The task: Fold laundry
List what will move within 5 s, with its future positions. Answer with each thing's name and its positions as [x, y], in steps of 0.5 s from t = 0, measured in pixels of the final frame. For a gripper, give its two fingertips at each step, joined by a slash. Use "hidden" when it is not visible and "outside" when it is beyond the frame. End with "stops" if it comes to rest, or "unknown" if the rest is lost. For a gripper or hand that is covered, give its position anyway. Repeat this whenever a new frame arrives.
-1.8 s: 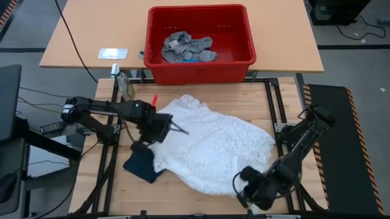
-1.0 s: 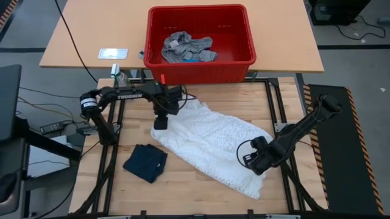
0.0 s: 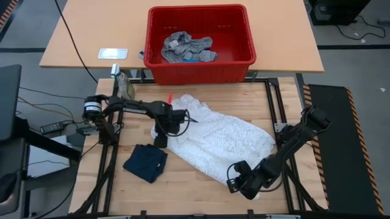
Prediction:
white lace garment: [213, 145] [219, 146] [221, 147] stops
robot's left gripper: [163, 136]/[162, 142] [148, 135]/[150, 141] [164, 135]/[165, 142] [179, 139]/[176, 146] [175, 138]/[173, 145] [174, 137]/[172, 144] [177, 134]/[175, 141] [177, 134]/[175, 141] [181, 136]/[180, 143] [180, 135]/[180, 141] [175, 138]/[175, 138]
robot's right gripper: [235, 187]/[236, 187] [263, 187]/[263, 187] [253, 178]/[254, 176] [212, 160]/[212, 153] [192, 159]/[191, 153] [192, 150]/[192, 150] [193, 143]/[194, 143] [197, 138]/[197, 137] [196, 133]/[196, 133] [194, 133]/[194, 132] [199, 143]/[199, 143]

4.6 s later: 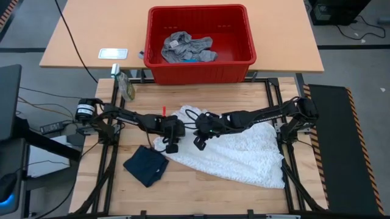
white lace garment: [222, 147] [222, 147] [222, 147] [220, 148] [216, 150] [213, 151] [213, 151] [213, 151] [213, 150] [211, 147] [211, 139]
folded navy garment: [146, 165] [146, 165] [146, 165] [145, 166] [142, 169] [140, 171] stops
robot's left gripper: [180, 135]/[180, 139] [173, 140]/[173, 140] [167, 152]/[167, 153] [168, 147]/[168, 153] [177, 142]/[178, 147] [171, 144]/[173, 149] [181, 115]/[183, 120] [181, 108]/[183, 116] [180, 110]/[180, 110] [178, 107]/[178, 107] [177, 106]/[177, 106]
robot's right gripper: [195, 133]/[195, 133] [199, 146]/[199, 146] [194, 163]/[195, 162] [207, 157]/[212, 154] [233, 157]/[236, 153] [225, 167]/[227, 163] [229, 138]/[233, 134] [236, 128]/[242, 123] [254, 132]/[260, 128] [256, 127]/[262, 123] [260, 123]/[260, 123]

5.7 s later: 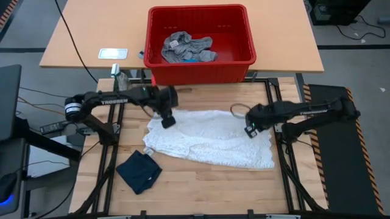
white lace garment: [211, 137] [210, 145] [210, 145] [210, 145] [210, 146] [210, 146] [207, 149] [202, 154] [199, 156] stops
robot's left gripper: [171, 115]/[171, 115] [165, 132]/[165, 132] [164, 136]/[165, 138] [171, 128]/[174, 132] [178, 139]/[181, 143] [179, 139]/[180, 144] [182, 120]/[183, 125] [186, 119]/[188, 124] [195, 155]/[194, 161] [195, 196]/[193, 207] [198, 188]/[195, 199]
robot's right gripper: [257, 127]/[258, 127] [259, 147]/[260, 147] [256, 154]/[262, 150] [253, 151]/[260, 146] [246, 148]/[252, 143] [247, 152]/[253, 149] [244, 159]/[248, 160] [219, 186]/[223, 185] [220, 181]/[221, 176] [232, 198]/[226, 187] [233, 203]/[227, 191]

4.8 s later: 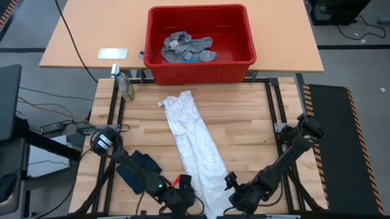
white lace garment: [199, 156] [197, 156] [196, 157] [194, 151] [191, 142] [189, 139] [186, 131] stops
robot's left gripper: [195, 193]/[193, 205] [200, 187]/[198, 195] [202, 195]/[202, 196] [201, 191]/[201, 191] [186, 176]/[188, 177] [184, 167]/[187, 171] [192, 164]/[194, 169] [193, 162]/[196, 166] [177, 142]/[180, 145] [169, 126]/[172, 129] [180, 132]/[183, 135]
robot's right gripper: [234, 203]/[225, 190] [231, 202]/[227, 191] [230, 201]/[229, 200] [215, 176]/[215, 175] [205, 153]/[206, 152] [198, 142]/[198, 141] [191, 129]/[194, 125] [198, 136]/[200, 131] [206, 139]/[208, 135] [202, 146]/[202, 140] [195, 133]/[196, 129]

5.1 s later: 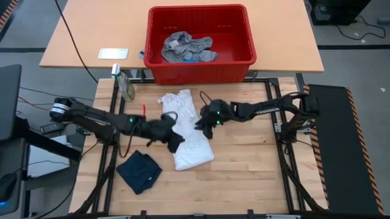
white lace garment: [186, 131] [186, 131] [186, 130] [186, 128] [197, 148] [196, 142] [196, 131] [197, 127] [196, 126] [191, 133] [188, 150]
robot's left gripper: [183, 138]/[186, 141] [190, 166]/[191, 170] [185, 164]/[188, 174] [183, 163]/[186, 168] [188, 174]/[188, 174] [183, 128]/[183, 128] [188, 116]/[188, 116] [192, 112]/[192, 112] [186, 106]/[189, 109] [171, 109]/[176, 114] [147, 145]/[152, 150]
robot's right gripper: [194, 128]/[195, 125] [204, 155]/[202, 149] [210, 165]/[205, 152] [208, 161]/[208, 156] [215, 167]/[214, 166] [207, 134]/[207, 133] [206, 119]/[209, 116] [199, 114]/[201, 111] [193, 122]/[195, 119] [185, 135]/[186, 132] [182, 146]/[182, 144]

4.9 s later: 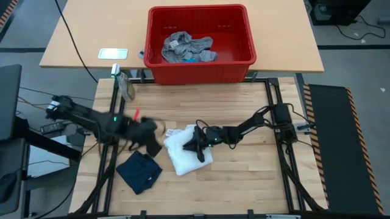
folded navy garment: [139, 172] [139, 172] [138, 171] [141, 168] [149, 163] [158, 158] [177, 151] [188, 147] [189, 148] [189, 149] [188, 152]
robot's left gripper: [153, 139]/[158, 144] [137, 154]/[146, 161] [133, 158]/[144, 165] [137, 159]/[140, 162] [144, 156]/[145, 157] [159, 149]/[160, 150] [186, 144]/[187, 145] [189, 139]/[192, 143] [189, 125]/[197, 135] [186, 138]/[191, 151] [184, 147]/[189, 158]
robot's right gripper: [183, 148]/[183, 146] [186, 142]/[186, 139] [190, 146]/[189, 144] [191, 146]/[191, 144] [193, 141]/[193, 138] [206, 124]/[206, 122] [220, 119]/[221, 117] [221, 119]/[222, 117] [218, 127]/[219, 125] [195, 143]/[195, 141] [195, 150]/[195, 148]

